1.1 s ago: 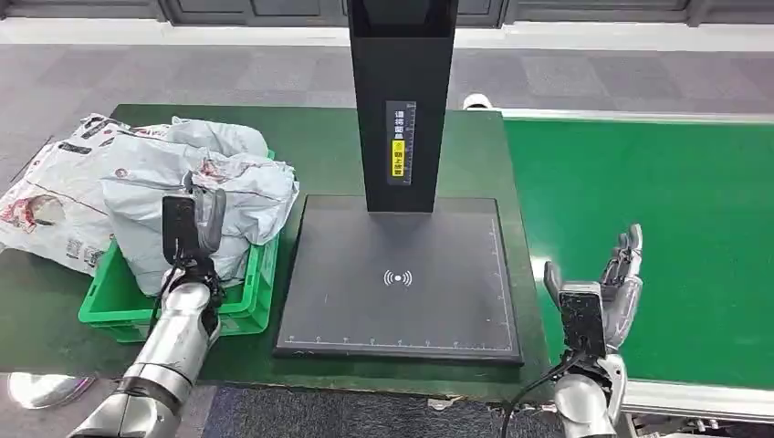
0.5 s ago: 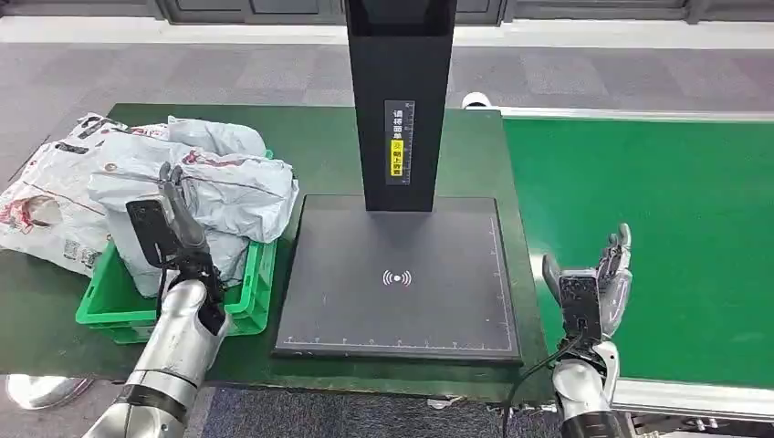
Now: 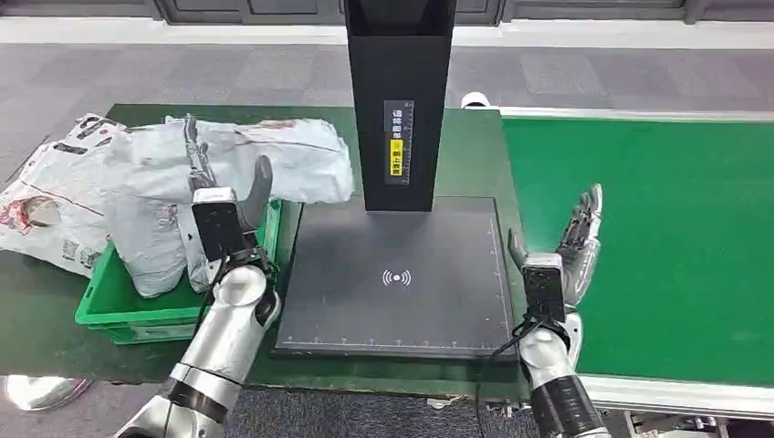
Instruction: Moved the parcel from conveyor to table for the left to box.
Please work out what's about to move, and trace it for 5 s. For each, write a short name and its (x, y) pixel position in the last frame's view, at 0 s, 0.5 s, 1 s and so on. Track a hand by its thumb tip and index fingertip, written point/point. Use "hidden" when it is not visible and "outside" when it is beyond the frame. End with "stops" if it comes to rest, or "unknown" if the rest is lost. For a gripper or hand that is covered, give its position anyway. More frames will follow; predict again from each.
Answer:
light grey plastic mailer parcel: (236, 162) (279, 209) (277, 209) (276, 209) (270, 210) (260, 207) (251, 187) (228, 159) (172, 151) (144, 158) (202, 180)
left robot hand: (264, 157)/(190, 117) (311, 157)/(214, 98) (357, 198)/(300, 141) (354, 213)/(324, 183) (333, 219)/(319, 206) (316, 201)/(303, 186) (304, 153)/(287, 138) (251, 116)/(237, 94) (141, 126)/(117, 103) (105, 131)/(81, 107) (199, 182)/(185, 167)
right robot hand: (512, 230)/(596, 185) (483, 220)/(560, 174) (482, 223)/(556, 179) (476, 226)/(545, 179) (471, 233)/(535, 182) (474, 245)/(537, 190) (485, 249)/(551, 196) (494, 250)/(561, 198) (493, 255)/(558, 202) (498, 261)/(559, 213) (500, 263)/(557, 214)

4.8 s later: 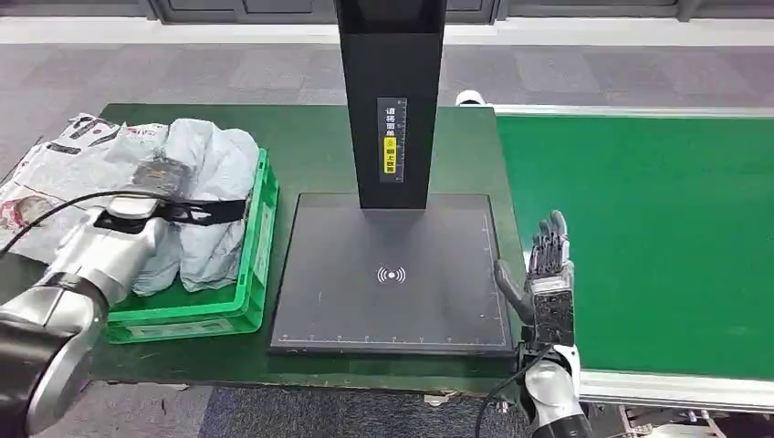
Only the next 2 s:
light grey plastic mailer parcel: (191, 179) (219, 180) (227, 165) (233, 161) (233, 161)
left robot hand: (187, 177)/(173, 162) (215, 190)/(203, 174) (185, 148)/(155, 126) (149, 133)/(106, 105) (126, 125)/(86, 105)
right robot hand: (499, 260)/(556, 212) (501, 266)/(559, 217) (503, 272)/(563, 223) (507, 271)/(569, 223) (510, 269)/(574, 221)

